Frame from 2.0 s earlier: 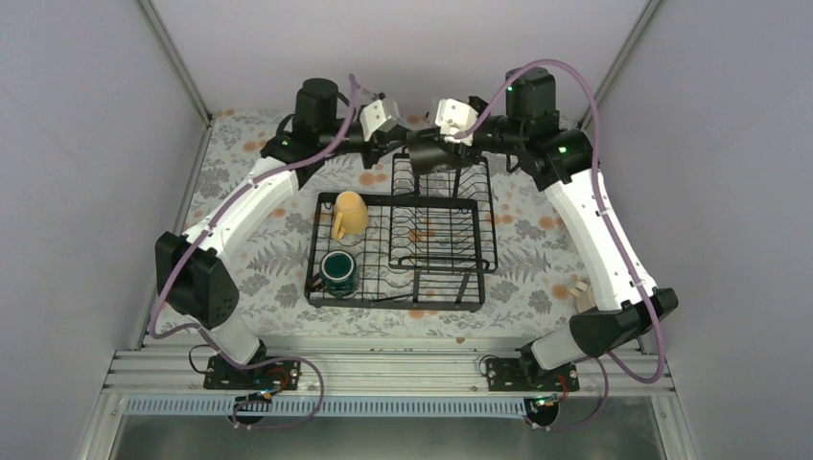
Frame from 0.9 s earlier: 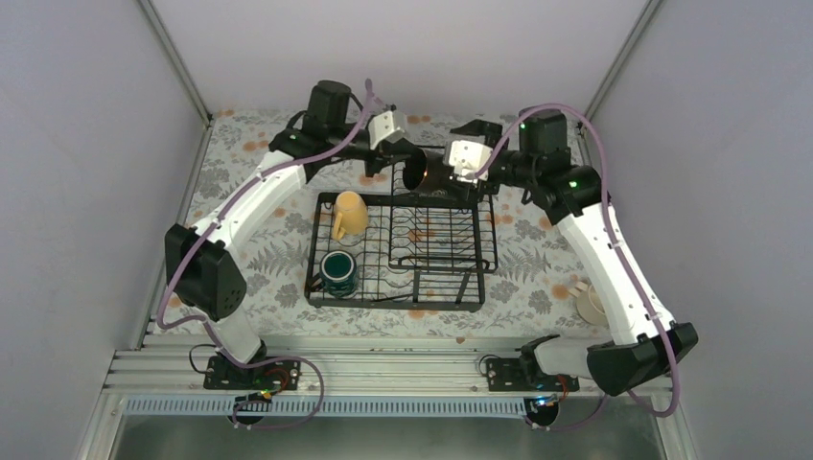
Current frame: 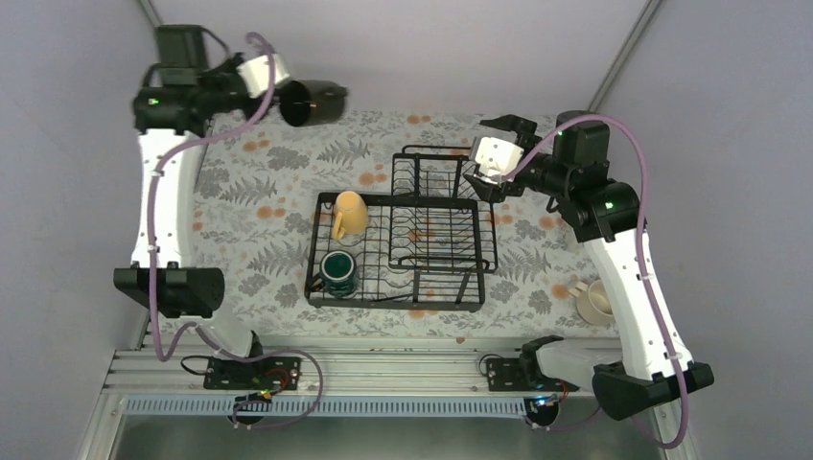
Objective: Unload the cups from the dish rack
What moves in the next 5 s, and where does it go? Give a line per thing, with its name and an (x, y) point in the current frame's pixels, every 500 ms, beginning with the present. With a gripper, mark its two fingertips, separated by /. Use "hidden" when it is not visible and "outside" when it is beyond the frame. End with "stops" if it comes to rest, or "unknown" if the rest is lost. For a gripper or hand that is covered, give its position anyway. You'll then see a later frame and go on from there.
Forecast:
black mug: (314, 103) (232, 170) (235, 184) (251, 187) (250, 187) (249, 186) (249, 186) hidden (249, 186) stops
yellow mug: (349, 215) (349, 215) (349, 215) (349, 215) (349, 215) (349, 215) (349, 215) (349, 215) (349, 215) (352, 214) (354, 198)
robot's left gripper: (292, 82)/(293, 84) (218, 148)/(219, 150) (223, 165)/(224, 166) (241, 167)/(241, 169) (236, 161)/(240, 167) (230, 127)/(253, 154) (298, 151)/(325, 171) (320, 198)/(342, 212) (333, 208)/(353, 224) (334, 209)/(348, 221) (338, 214)/(341, 217)
robot's right gripper: (466, 175)/(483, 123) (458, 174)/(475, 122) (458, 184)/(472, 131) (434, 186)/(441, 132) (437, 185)/(445, 131) (448, 184)/(464, 131) (450, 140)/(482, 100) (448, 145)/(483, 108) (445, 148)/(480, 112) stops

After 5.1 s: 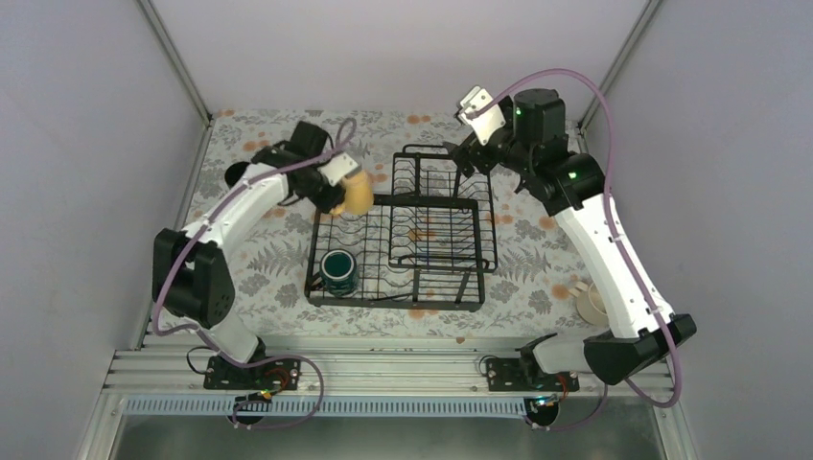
yellow mug: (354, 193) (372, 99) (395, 126) (403, 137) (408, 143) (412, 145) (399, 136) (343, 128) (297, 233) (292, 250) (282, 254)
robot's left gripper: (338, 197)/(341, 200) (356, 113)/(358, 116) (374, 137)/(374, 139) (388, 151)/(389, 153) (391, 159)/(392, 162) (395, 159)/(396, 163) (367, 125)/(381, 151) (216, 76)/(264, 114) (59, 97)/(127, 115) (32, 104)/(110, 113) (46, 105)/(122, 116)
robot's right gripper: (445, 145)/(480, 108) (417, 172)/(442, 126) (422, 159)/(448, 120) (418, 149)/(439, 121) (423, 146)/(433, 135) (421, 145)/(423, 143) (417, 130)/(418, 128) (354, 92)/(355, 88) (285, 213)/(284, 210) (279, 234)/(277, 232) (269, 238)/(267, 235)

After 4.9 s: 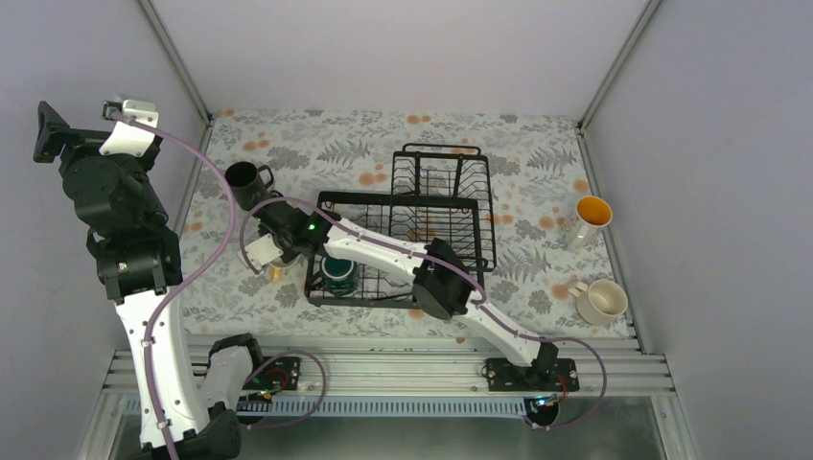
yellow mug: (282, 254) (285, 254) (283, 251) (287, 251) (298, 256) (302, 259) (318, 259) (315, 252) stops
dark green mug: (338, 272) (338, 272) (339, 271) (339, 271) (340, 271) (343, 272) (369, 273) stops
black wire dish rack: (404, 233) (404, 233) (404, 230) (404, 230) (406, 230) (409, 230) (433, 230) stops
robot's left gripper: (44, 104)/(121, 115) (60, 108)/(134, 120) (79, 116)/(149, 130) (91, 120)/(158, 135) (100, 124)/(167, 139) (105, 128)/(171, 142) (113, 130)/(177, 145) (115, 132)/(179, 147) (134, 137)/(194, 155) (221, 153)/(259, 191) (234, 162)/(271, 193)
robot's right gripper: (270, 238)/(268, 235) (272, 240)/(262, 227) (268, 227)/(267, 226) (271, 230)/(270, 229) (287, 236)/(286, 235) (289, 241)/(288, 240) (313, 241)/(312, 240) (318, 240)/(303, 224) (309, 232)/(289, 204) (347, 206)/(339, 158) (359, 227)/(351, 185)

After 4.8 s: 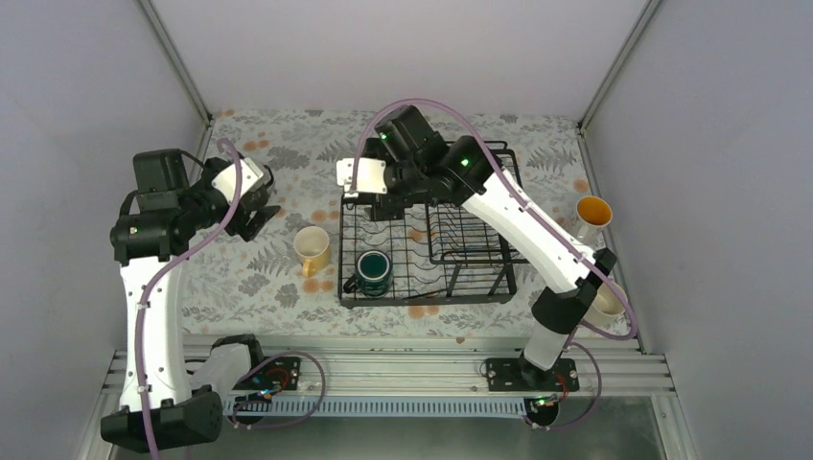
dark green mug: (372, 272) (372, 272) (372, 272) (378, 268) (376, 262) (380, 200) (376, 176) (367, 179) (358, 175) (349, 179) (342, 186)
robot's left gripper: (245, 172)/(278, 208) (211, 140)/(255, 165) (207, 139)/(253, 162) (207, 139)/(253, 162) (207, 139)/(253, 162) (251, 130)/(288, 157) (330, 153)/(341, 189) (345, 141)/(347, 180) (361, 154)/(355, 177) (355, 160)/(354, 163) (348, 166)/(347, 168)
robot's right gripper: (366, 209)/(364, 159) (360, 267)/(346, 236) (362, 286)/(350, 263) (359, 284)/(353, 273) (355, 276)/(353, 273) (348, 202)/(348, 198) (358, 155)/(358, 150) (351, 159)/(351, 154) (340, 155)/(339, 151) (339, 156)/(338, 142) (348, 180)/(349, 130)

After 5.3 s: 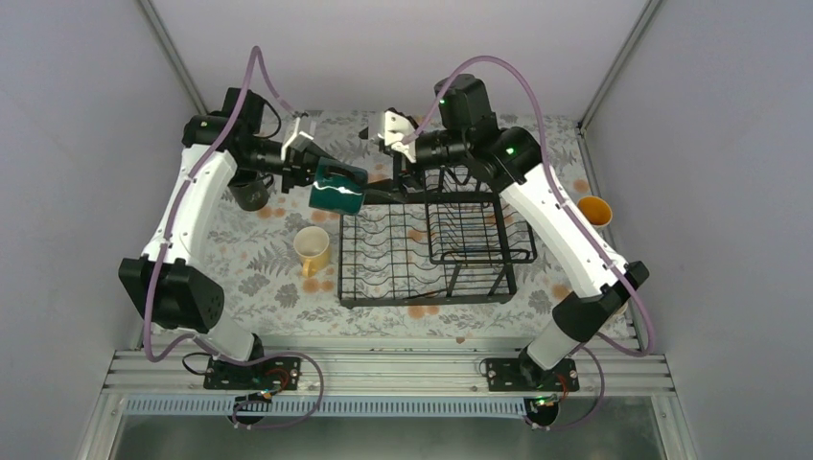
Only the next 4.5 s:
dark green mug: (338, 188) (292, 198) (251, 236) (245, 245) stops
robot's left gripper: (343, 168)/(343, 171) (285, 168)/(286, 171) (237, 231)/(238, 233) (233, 243)/(234, 244) (231, 235)/(233, 237) (224, 231)/(238, 245) (200, 186)/(236, 214) (201, 220)/(248, 238) (176, 229)/(230, 234) (169, 234)/(222, 234)
robot's right gripper: (362, 186)/(364, 134) (403, 214)/(408, 163) (419, 203)/(435, 155) (463, 182)/(498, 136) (484, 203)/(522, 164) (504, 210)/(548, 177) (517, 224)/(563, 200) (537, 222)/(589, 212) (571, 219)/(623, 227) (575, 224)/(626, 235)

